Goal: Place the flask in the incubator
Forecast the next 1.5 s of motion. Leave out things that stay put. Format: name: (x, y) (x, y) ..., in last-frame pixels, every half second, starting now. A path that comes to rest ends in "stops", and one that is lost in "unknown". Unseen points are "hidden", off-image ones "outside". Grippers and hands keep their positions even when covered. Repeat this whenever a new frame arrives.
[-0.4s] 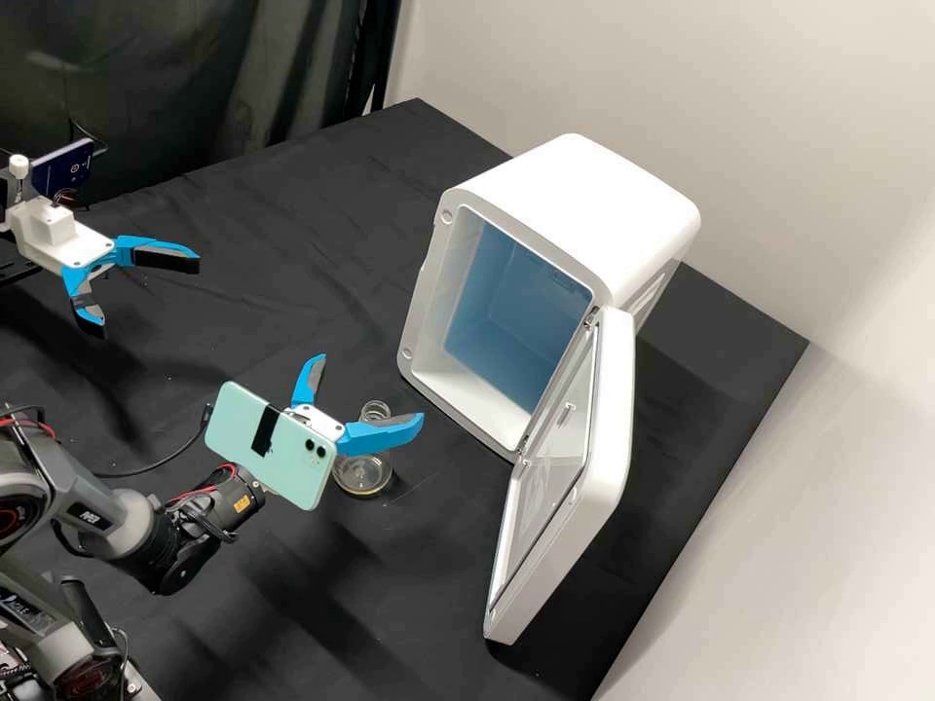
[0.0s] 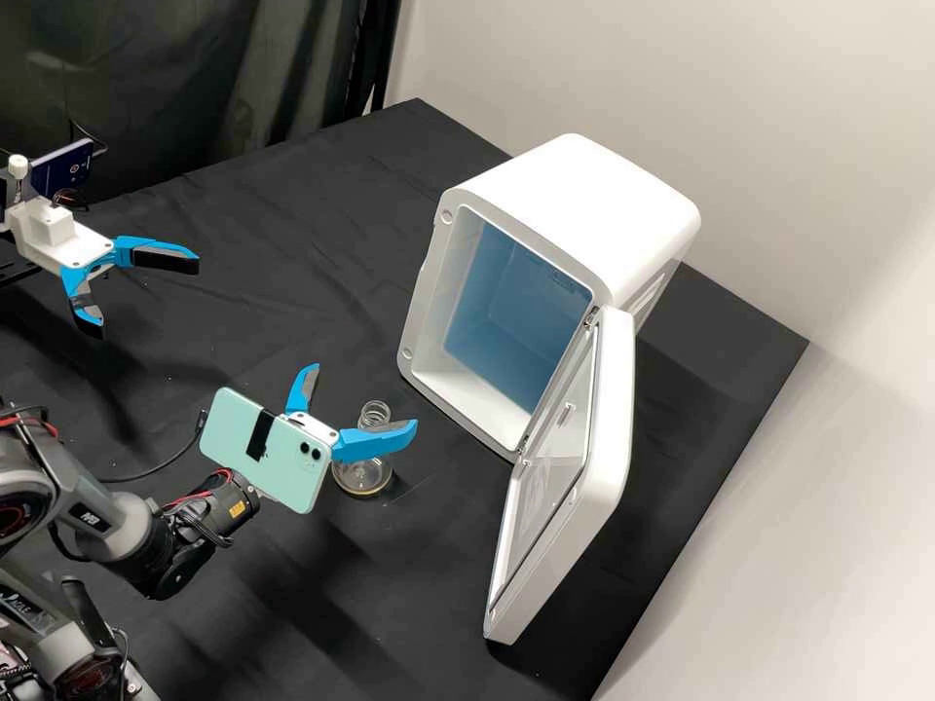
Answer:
robot's right gripper: (359, 411) (355, 419) (346, 412) (367, 455)

